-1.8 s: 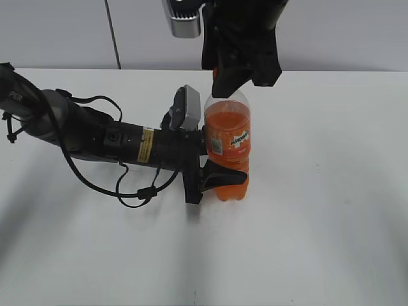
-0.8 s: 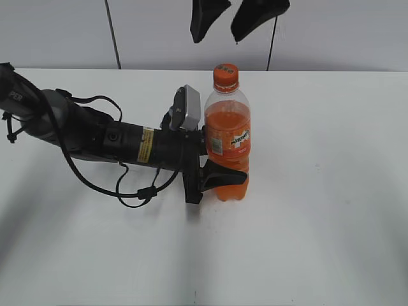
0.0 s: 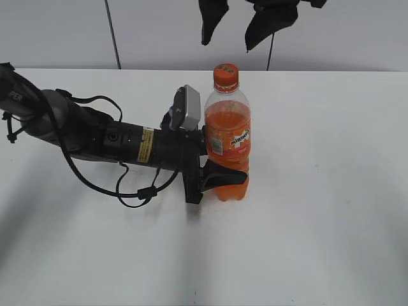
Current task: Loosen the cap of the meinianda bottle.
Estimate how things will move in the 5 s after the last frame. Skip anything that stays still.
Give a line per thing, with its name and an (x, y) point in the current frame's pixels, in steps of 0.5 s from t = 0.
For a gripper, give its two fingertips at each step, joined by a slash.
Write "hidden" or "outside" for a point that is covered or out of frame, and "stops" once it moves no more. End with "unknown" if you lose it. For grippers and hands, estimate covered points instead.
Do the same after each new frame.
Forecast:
robot's right gripper: (206, 45)/(242, 49) (209, 72)/(244, 75) (208, 72)/(244, 76) (206, 79)/(241, 82) (208, 79)/(239, 82) (213, 80)/(235, 82) (215, 84)/(231, 76) (221, 87)/(225, 71) (225, 88)/(218, 71) (223, 89)/(213, 72) (221, 90)/(212, 72)

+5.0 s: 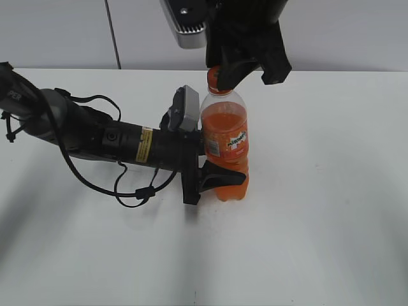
orange bottle cap: (220, 76) (224, 76) (226, 76) stops
robot's right gripper: (221, 89)/(212, 72) (220, 93)/(209, 73) (211, 84)/(205, 62) (202, 43)/(223, 33) (202, 12)/(236, 16) (208, 47)/(246, 51) (206, 61)/(243, 65) (203, 74)/(239, 76) (199, 77)/(234, 79) (202, 76)/(237, 77) (204, 81)/(238, 80)

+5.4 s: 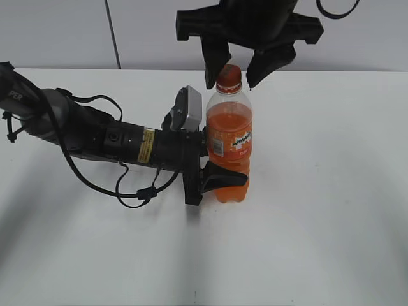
orange bottle cap: (229, 75) (229, 75) (230, 75) (231, 75) (230, 75) (229, 76) (225, 67) (228, 50) (280, 28) (370, 110) (385, 160)
robot's right gripper: (210, 87)/(244, 85) (211, 84)/(246, 83) (215, 84)/(243, 83) (218, 84)/(239, 83) (220, 87)/(236, 77) (225, 90)/(230, 74) (228, 91)/(227, 74) (222, 65)/(224, 47) (270, 31)/(285, 23) (362, 114)/(380, 113) (378, 165)/(395, 168)

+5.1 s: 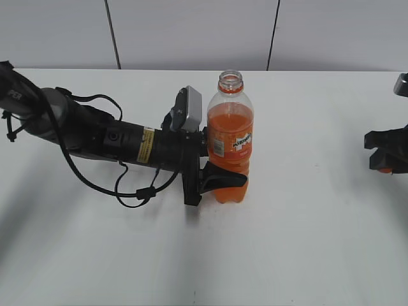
orange bottle cap: (384, 166) (372, 189) (363, 192) stops
robot's left gripper: (246, 161)/(248, 181) (246, 161)/(248, 181) (246, 161)/(248, 181) (245, 160)/(247, 185) (246, 155)/(248, 185) (238, 133)/(241, 160) (242, 87)/(245, 118) (238, 8)/(245, 43) outside (33, 55)/(73, 63) outside
robot's right gripper: (374, 169)/(391, 171) (362, 193)/(378, 196) (354, 192)/(386, 199) (364, 160)/(397, 168) (369, 147)/(401, 155) (368, 142)/(401, 150) (368, 142)/(401, 150) (374, 112)/(407, 122) (396, 77)/outside (395, 101)/outside (403, 143)/outside

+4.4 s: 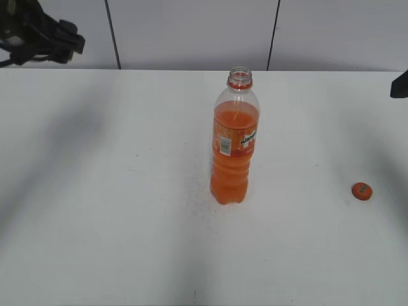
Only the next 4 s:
robot's left gripper: (27, 37)/(68, 48) outside/(10, 104) outside outside stops
robot's right gripper: (396, 95)/outside (401, 133)/outside outside outside stops

